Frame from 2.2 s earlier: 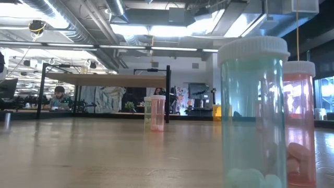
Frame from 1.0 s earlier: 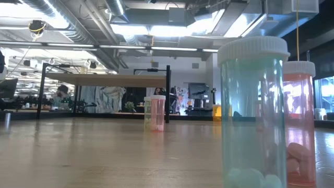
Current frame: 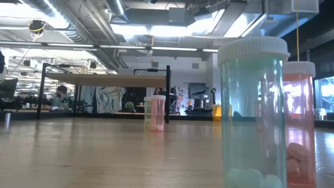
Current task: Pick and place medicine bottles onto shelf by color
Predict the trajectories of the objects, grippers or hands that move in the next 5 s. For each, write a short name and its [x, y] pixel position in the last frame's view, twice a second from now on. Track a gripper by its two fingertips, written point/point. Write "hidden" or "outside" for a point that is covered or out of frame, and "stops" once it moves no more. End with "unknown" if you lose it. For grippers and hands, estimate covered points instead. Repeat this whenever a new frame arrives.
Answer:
teal pill bottle: hidden [142, 1] hidden [118, 3] [115, 10] [110, 25] [105, 37] [101, 47] [99, 56] [98, 63] [97, 68]
robot's left gripper: [155, 2]/outside [151, 5]/[151, 3] outside [116, 4]/[117, 2] [125, 13]/[127, 11] [120, 35]/[122, 34] [106, 45]/[109, 45] [98, 57]/[102, 56] [100, 62]/[103, 62] [100, 68]/[104, 68] [101, 72]/[104, 72]

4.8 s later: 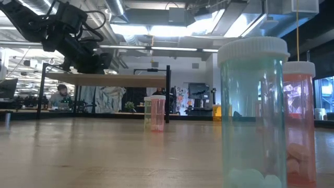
robot's left gripper: [101, 72]/[104, 72] [101, 72]/[105, 72] [102, 73]/[106, 72] [101, 73]/[106, 72] [102, 70]/[107, 69] [101, 60]/[106, 60] [103, 49]/[107, 48] [109, 32]/[112, 29] [104, 27]/[104, 27] [86, 44]/[86, 44] [89, 60]/[89, 60]

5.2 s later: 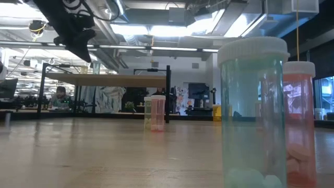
robot's left gripper: [92, 61]/[92, 61] [94, 65]/[94, 65] [94, 68]/[94, 68] [97, 66]/[97, 66] [97, 66]/[97, 66] [96, 72]/[96, 72] [96, 73]/[96, 73] [98, 71]/[98, 71] [101, 67]/[101, 67] [100, 56]/[100, 56] [98, 39]/[98, 39]

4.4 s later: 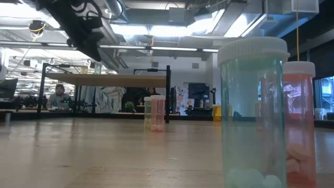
robot's left gripper: [101, 59]/[101, 59] [99, 43]/[99, 43] [93, 19]/[93, 19] [77, 13]/[77, 13] [70, 26]/[70, 26] [79, 48]/[79, 48] [89, 68]/[89, 68] [96, 75]/[96, 75] [97, 74]/[97, 74] [98, 72]/[98, 72] [99, 72]/[99, 72]
robot's right gripper: outside outside outside outside [107, 30]/[107, 30] [127, 1]/[127, 1] outside stops

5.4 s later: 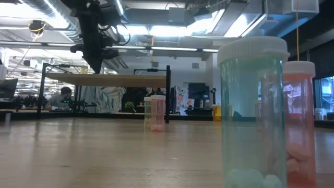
robot's left gripper: [99, 72]/[99, 72] [100, 71]/[100, 71] [99, 71]/[99, 71] [98, 57]/[98, 57] [101, 37]/[101, 37] [90, 11]/[90, 11] [85, 7]/[85, 7] [84, 6]/[84, 6] [87, 5]/[87, 5] [90, 2]/[90, 2] [90, 2]/[90, 2]
robot's right gripper: outside outside outside outside outside outside outside outside [269, 11]/[269, 12] [267, 19]/[267, 20] [260, 22]/[259, 30]

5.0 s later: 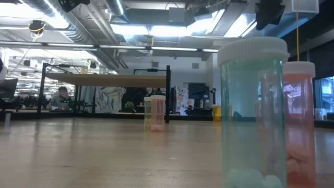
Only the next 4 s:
pink pill bottle: [261, 115] [261, 115] [261, 115] [261, 115] [261, 115] [261, 115] [261, 115] [259, 113] [246, 98]
robot's right gripper: [260, 22]/[259, 30] [250, 37]/[258, 47] [250, 66]/[261, 71] [255, 86]/[265, 89] [259, 98]/[269, 101] [259, 101]/[269, 103] [261, 109]/[270, 110] [264, 109]/[269, 110] [240, 90]/[245, 92]

